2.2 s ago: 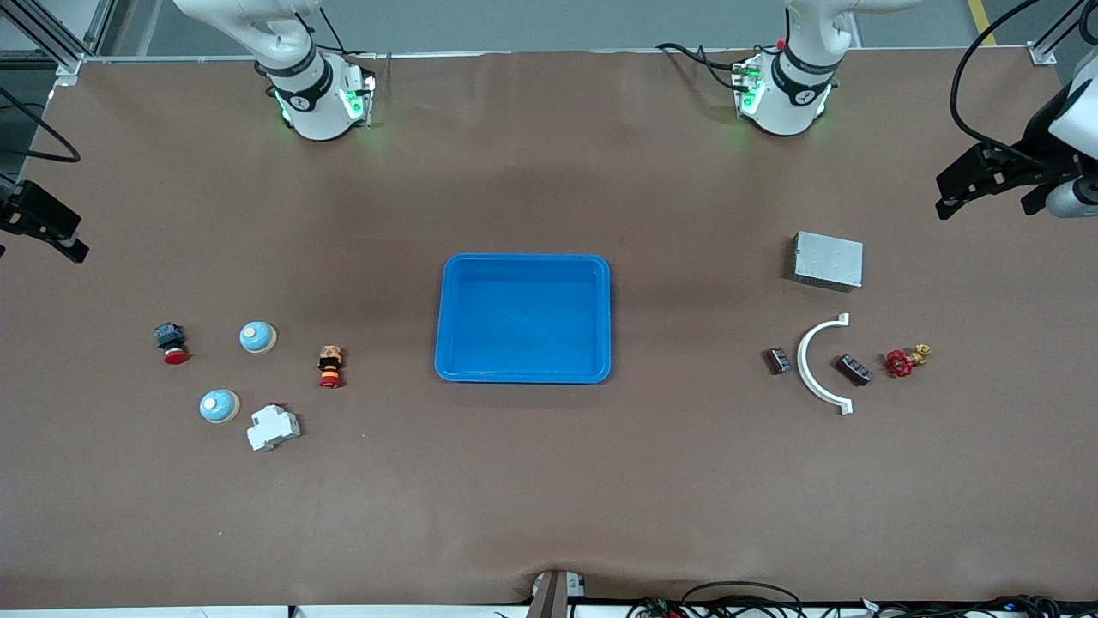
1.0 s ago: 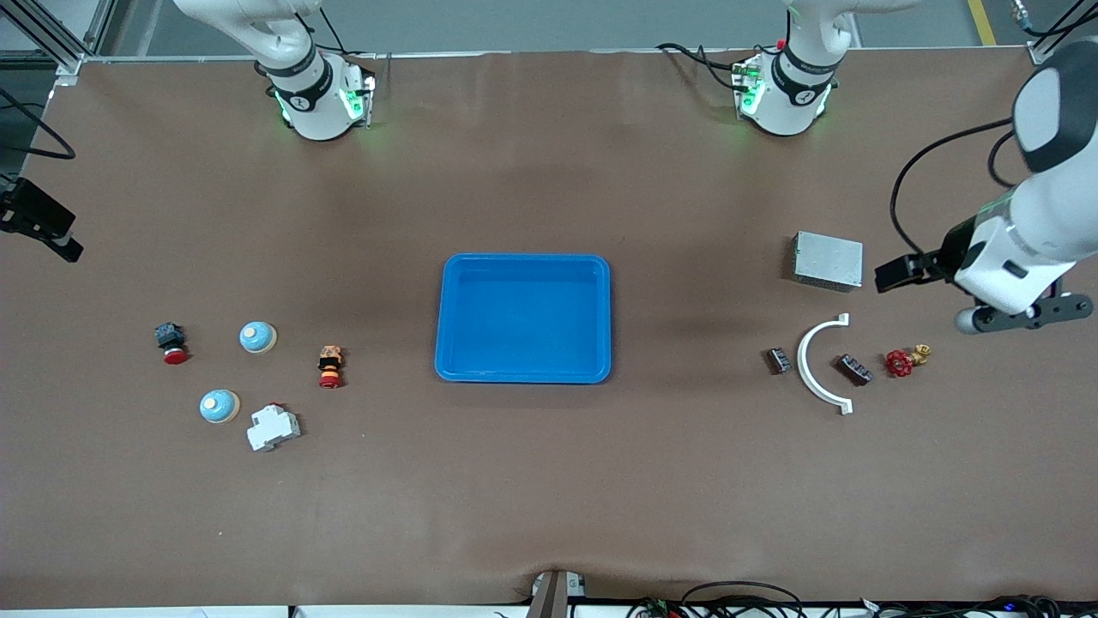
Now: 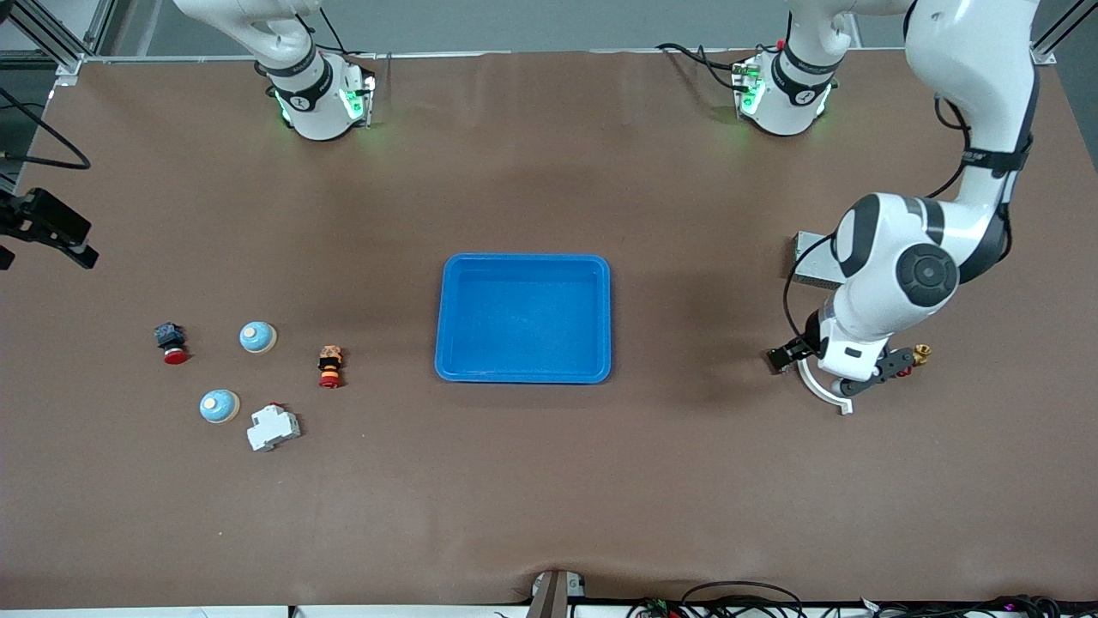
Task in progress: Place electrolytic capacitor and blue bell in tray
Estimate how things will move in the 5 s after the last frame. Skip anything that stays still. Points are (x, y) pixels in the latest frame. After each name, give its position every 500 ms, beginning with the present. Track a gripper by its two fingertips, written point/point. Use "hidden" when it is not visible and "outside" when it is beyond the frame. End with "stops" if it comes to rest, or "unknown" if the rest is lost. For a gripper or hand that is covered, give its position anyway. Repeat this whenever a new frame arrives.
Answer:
black electrolytic capacitor: (777, 360) (777, 360) (777, 360) (777, 360) hidden hidden hidden hidden hidden (582, 294) (582, 294)
robot's left gripper: (778, 362)/(816, 342) (765, 368)/(797, 349) (768, 365)/(782, 357) (759, 368)/(771, 360) (716, 358)/(728, 347) (653, 348)/(665, 335) (594, 335)/(604, 321) (562, 304)/(572, 292) (572, 307)/(587, 283) (645, 362)/(664, 319) (800, 392)/(826, 350)
robot's right gripper: (14, 265)/(92, 264) (50, 301)/(123, 299) (51, 309)/(120, 310) (62, 315)/(129, 316) (66, 316)/(132, 317) (67, 315)/(133, 316) (71, 316)/(137, 317) (95, 318)/(161, 316) (118, 323)/(183, 320) (148, 356)/(204, 351) (166, 352)/(214, 345)

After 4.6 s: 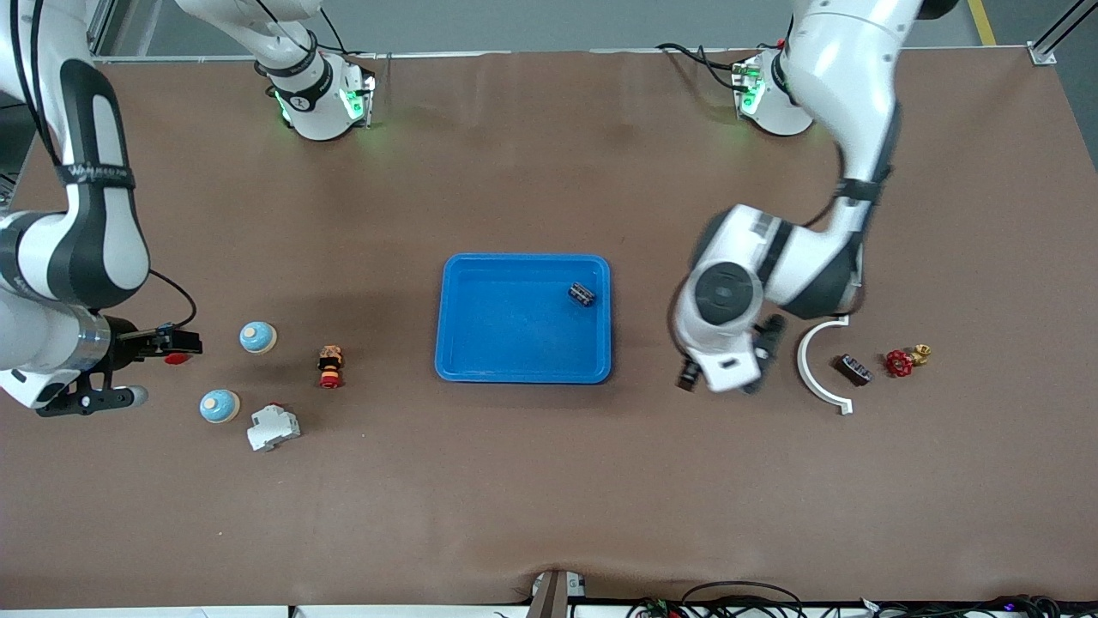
light blue bell: (257, 336) (257, 336) (257, 336) (257, 336) (257, 336) (257, 336) (258, 337) (258, 335) (285, 322) (355, 299) (424, 276)
robot's left gripper: (692, 376)/(712, 331) (831, 393)/(861, 352) (878, 398)/(910, 361) (852, 394)/(882, 360) (843, 387)/(868, 358) (855, 379)/(864, 368) (867, 362)/(878, 350) (787, 350)/(798, 338) (733, 343)/(744, 331) (715, 344)/(727, 332) (653, 347)/(662, 334)
robot's right gripper: (144, 355)/(198, 348) (181, 351)/(227, 343) (211, 340)/(255, 331) (223, 341)/(266, 332) (228, 342)/(271, 333) (237, 331)/(279, 323) (237, 334)/(278, 325) (245, 334)/(273, 328) (232, 315)/(261, 309) (294, 282)/(328, 284) (416, 262)/(448, 270)

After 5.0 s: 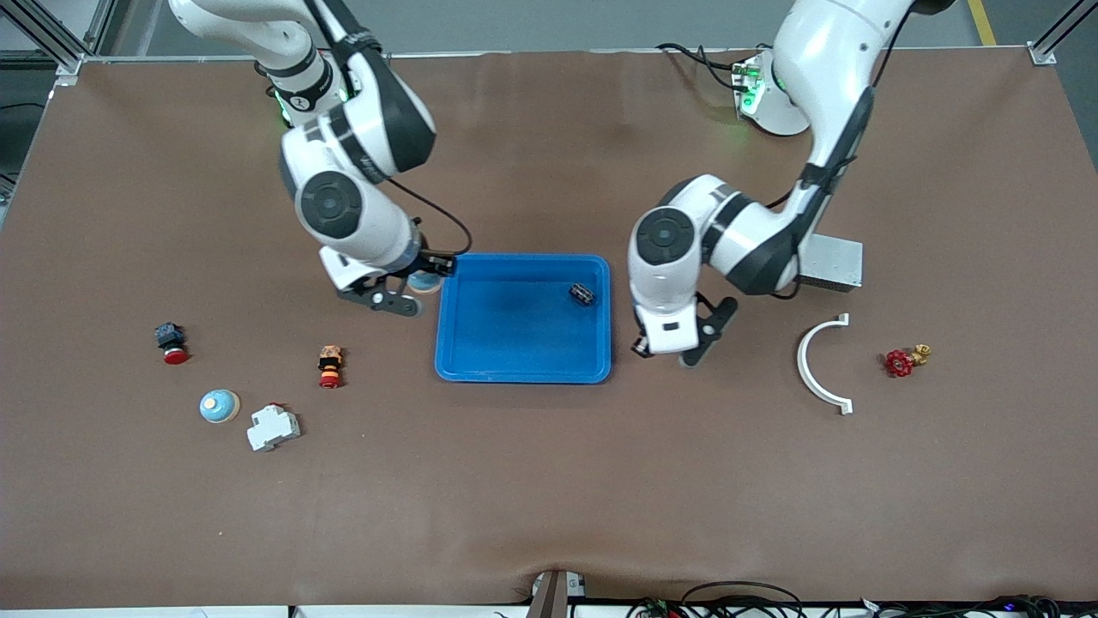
light blue bell: (424, 276) (455, 283) (481, 289) stops
robot's left gripper: (653, 347)/(663, 334) (585, 347)/(594, 334) (571, 340)/(581, 326) (585, 371)/(618, 337) (697, 368)/(750, 341) (760, 348)/(817, 321) (803, 320)/(867, 298) (887, 271)/(956, 256) (914, 224)/(987, 211) (893, 214)/(965, 203) (887, 218)/(960, 211)
robot's right gripper: (415, 262)/(447, 270) (445, 273)/(475, 281) (471, 272)/(499, 280) (471, 278)/(498, 286) (471, 281)/(498, 289) (466, 277)/(506, 288) (448, 242)/(494, 253) (333, 260)/(384, 257) (224, 310)/(274, 290) (161, 374)/(206, 340) (170, 415)/(209, 378)

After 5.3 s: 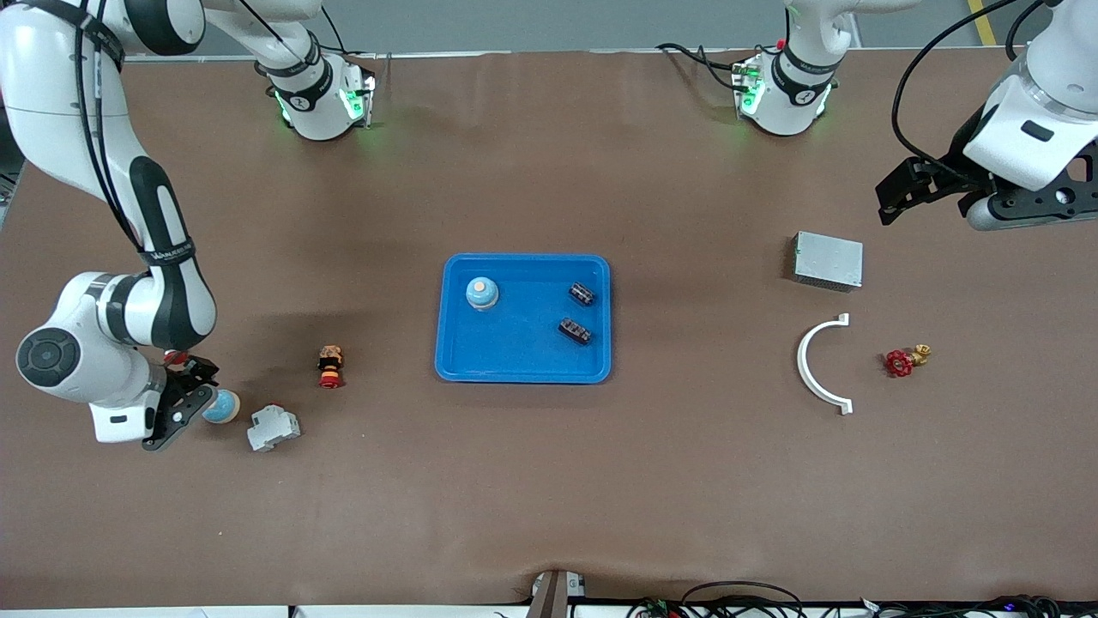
light blue bell: (220, 405) (220, 405) (220, 405) (221, 405) (256, 387) (328, 350) (400, 313) (449, 306) (456, 319) (462, 328) (467, 335)
robot's left gripper: (885, 219)/(958, 212) (906, 218)/(980, 214) (903, 209)/(977, 207) (904, 201)/(979, 199) (903, 202)/(978, 200) (904, 204)/(979, 201) (905, 206)/(980, 204) (905, 212)/(980, 210) stops
robot's right gripper: (173, 421)/(211, 385) (193, 420)/(228, 385) (201, 424)/(236, 390) (205, 422)/(238, 390) (215, 412)/(238, 388) (240, 382)/(268, 362) (365, 309)/(399, 305) (441, 301)/(474, 303) (447, 315)/(478, 317) (450, 326)/(480, 328) (455, 334)/(485, 336)

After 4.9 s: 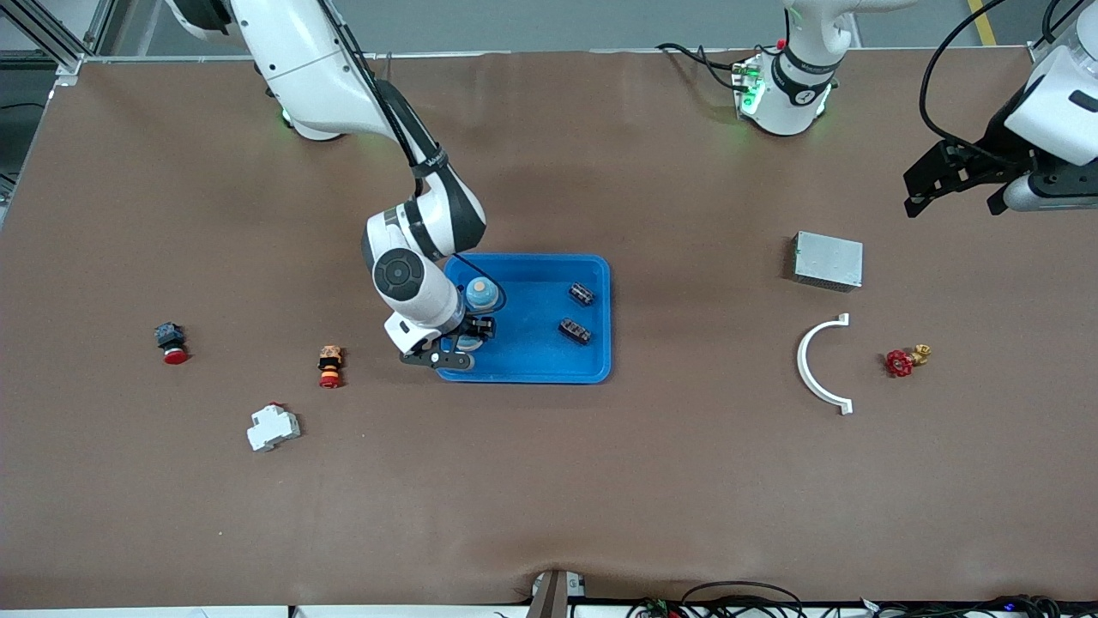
robot's left gripper: (910, 212)/(986, 210) (912, 212)/(988, 210) (912, 212)/(988, 209) (912, 211)/(988, 209) (911, 210)/(987, 208) (911, 210)/(987, 208) (911, 210)/(987, 208) (910, 210)/(987, 208) (908, 200)/(983, 197) (906, 188)/(981, 189) (907, 182)/(984, 182)
robot's right gripper: (454, 333)/(485, 335) (446, 334)/(488, 337) (427, 309)/(473, 313) (343, 281)/(396, 284) (215, 260)/(270, 257) (125, 258)/(181, 262) (92, 265)/(150, 270) (74, 236)/(137, 239) (91, 213)/(151, 214) (65, 200)/(130, 203) (37, 210)/(109, 215)

